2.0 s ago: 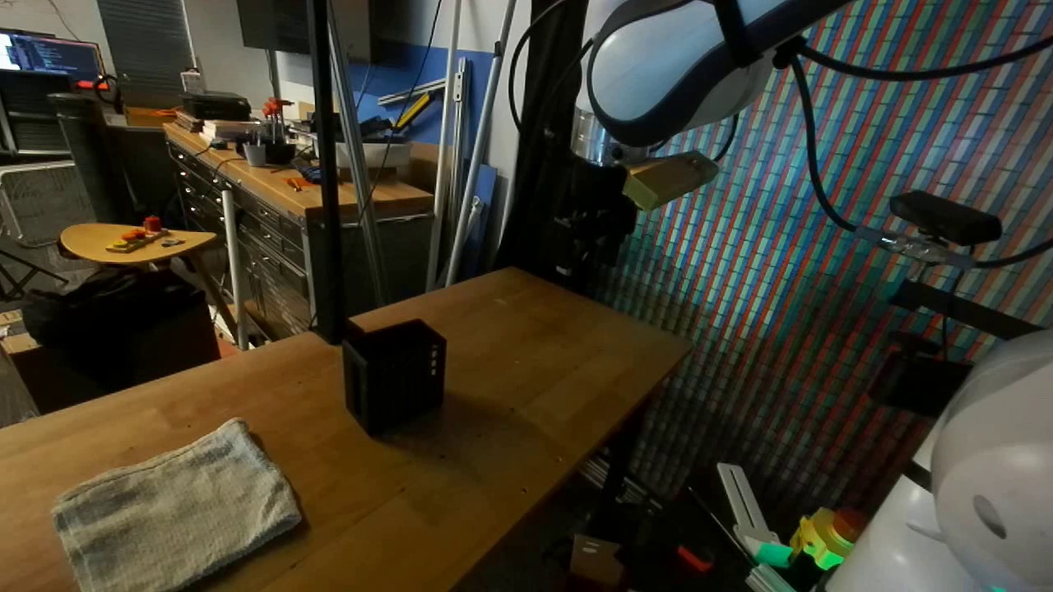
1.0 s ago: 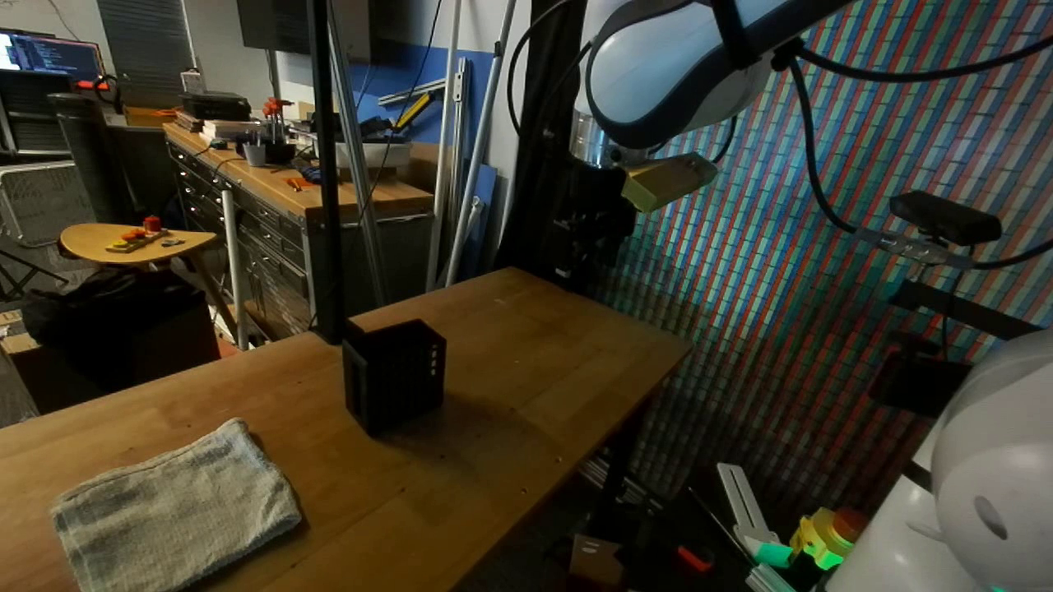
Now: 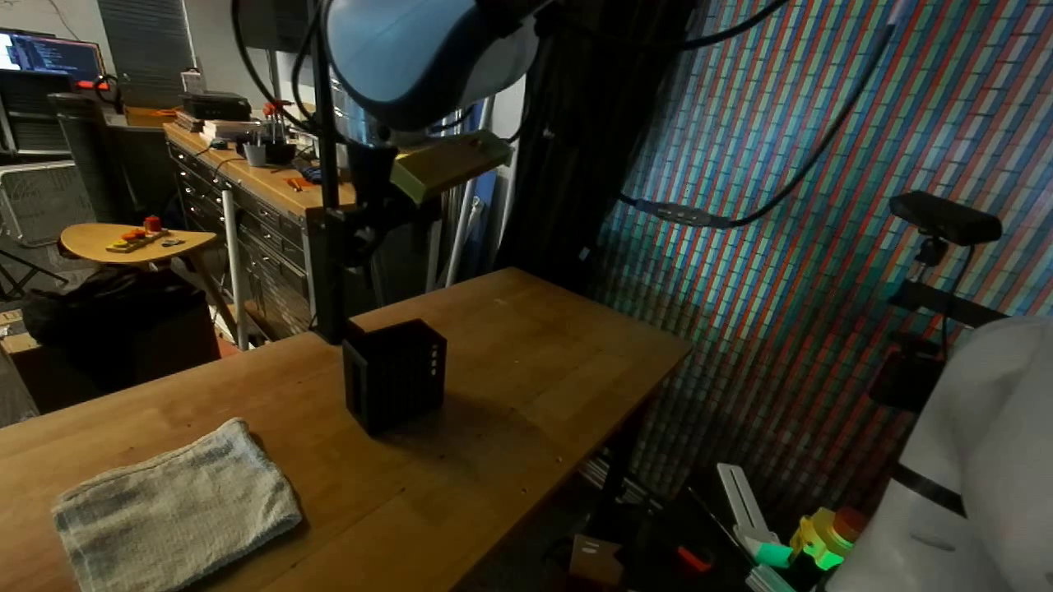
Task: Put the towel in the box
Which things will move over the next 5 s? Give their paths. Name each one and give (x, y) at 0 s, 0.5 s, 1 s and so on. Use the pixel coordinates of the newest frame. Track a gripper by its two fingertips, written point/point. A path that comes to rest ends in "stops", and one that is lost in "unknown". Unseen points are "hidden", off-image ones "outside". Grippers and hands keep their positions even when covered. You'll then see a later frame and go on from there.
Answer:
light grey towel: (176, 510) (176, 510) (176, 510) (176, 510) (176, 510) (176, 510) (175, 511) (172, 516) (165, 524) (160, 531) (210, 468)
gripper: (418, 253)/(368, 284) (331, 260)/(272, 291) (262, 286)/(193, 323) (181, 375)/(100, 432) (190, 412)/(122, 473) (201, 420)/(139, 476) (202, 464)/(141, 523) (183, 484)/(133, 533) (149, 516)/(136, 530) (141, 530)/(133, 538) (189, 455)/(182, 461)

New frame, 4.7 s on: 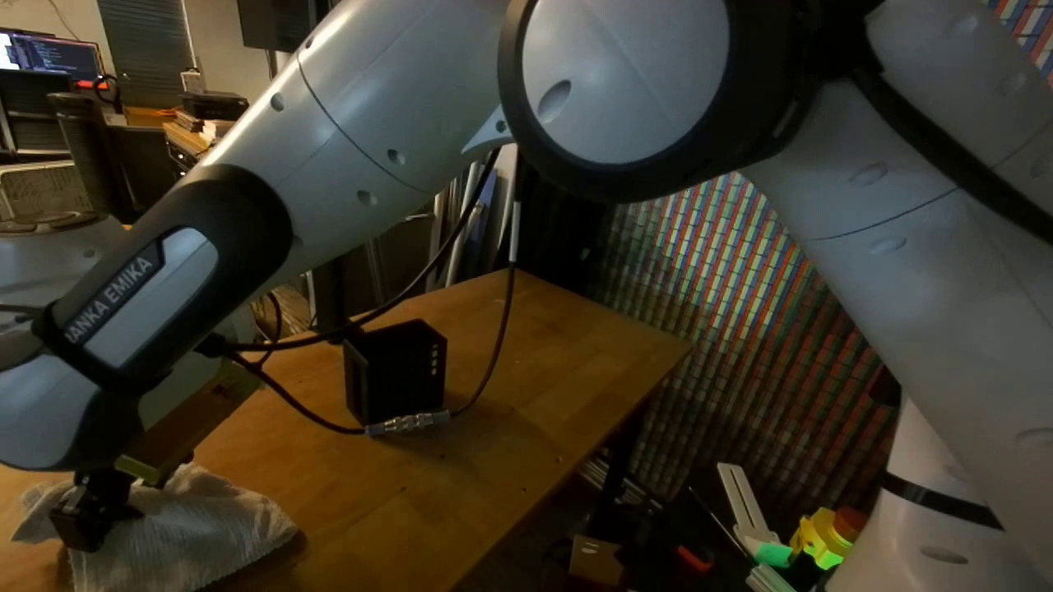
light grey towel: (161, 529) (252, 415) (332, 306) (392, 287) (396, 311) (397, 337) (397, 343) (395, 346) stops
gripper: (148, 514)/(140, 522) (247, 386)/(241, 391) (349, 288)/(344, 291) (405, 259)/(400, 261) (399, 290)/(394, 293) (404, 322)/(400, 325) (402, 335)/(397, 338) (399, 344)/(394, 347) (393, 359)/(388, 362) (382, 374)/(377, 376) (382, 374)/(377, 377)

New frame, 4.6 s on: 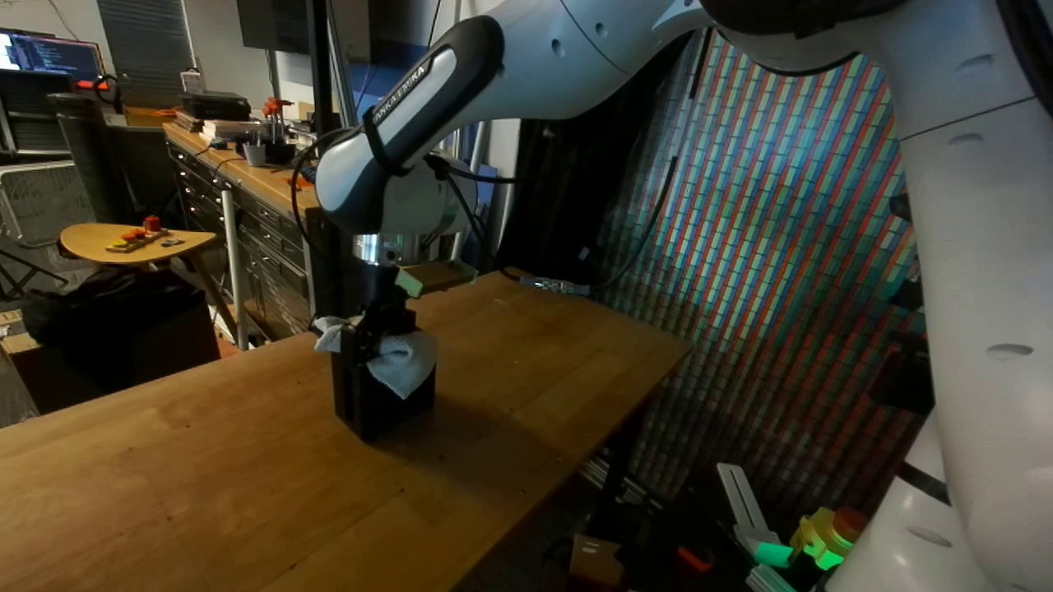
black perforated box: (383, 380) (390, 372) (397, 365) stops
gripper: (382, 375)/(377, 377) (383, 372)/(379, 375) (403, 319)/(382, 333) (407, 291)/(375, 313) (403, 300)/(388, 309) (398, 302)/(397, 302) (393, 303)/(393, 303) (392, 317)/(392, 317) (388, 338)/(388, 338) (391, 342)/(390, 342) (397, 358)/(396, 358)

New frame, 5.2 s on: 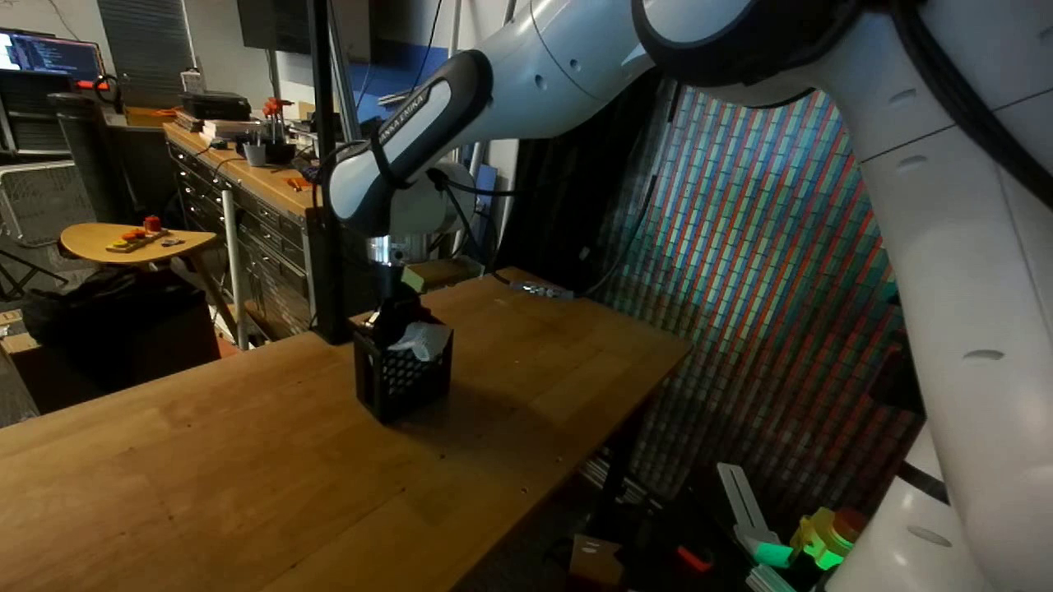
gripper: (400, 368)/(400, 368) (407, 380)/(406, 381) (404, 375)/(403, 376) (398, 319)/(397, 319) (408, 311)/(408, 311) (429, 329)/(428, 329) (442, 340)/(441, 340) (444, 351)/(443, 351) (441, 350)/(441, 350) (436, 347)/(435, 347) (430, 330)/(430, 330)

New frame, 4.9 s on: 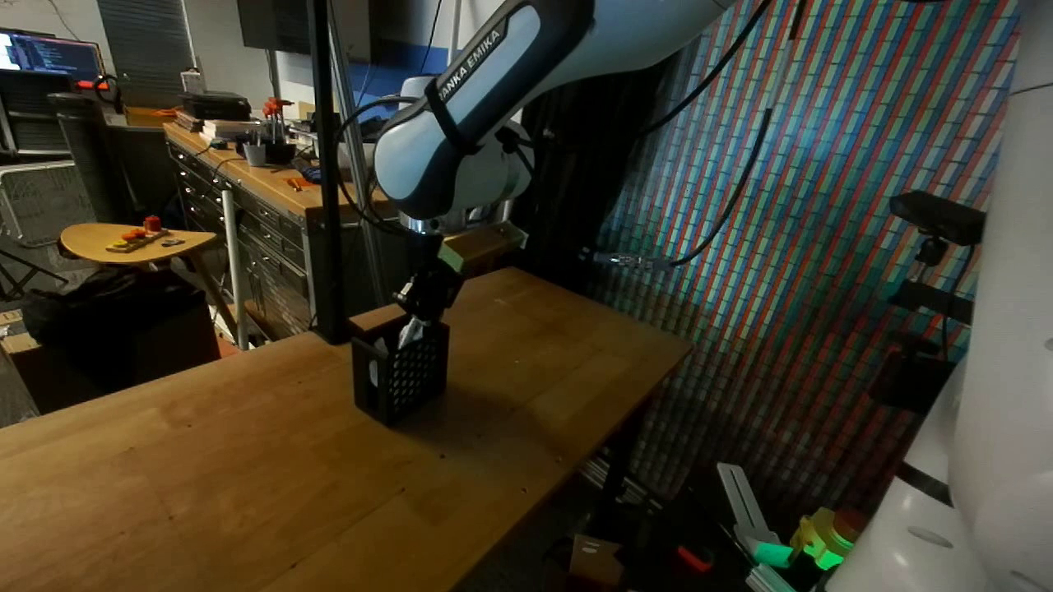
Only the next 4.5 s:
light grey towel: (401, 354) (400, 352) (400, 352) (399, 356) (398, 360) (397, 366) (390, 370) stops
gripper: (432, 336)/(432, 336) (428, 325)/(428, 326) (422, 328)/(422, 328) (404, 324)/(404, 324) (403, 342)/(403, 342) (401, 357)/(400, 357) (386, 390)/(386, 390) (381, 400)/(381, 400) (388, 390)/(388, 391) (412, 335)/(411, 335)

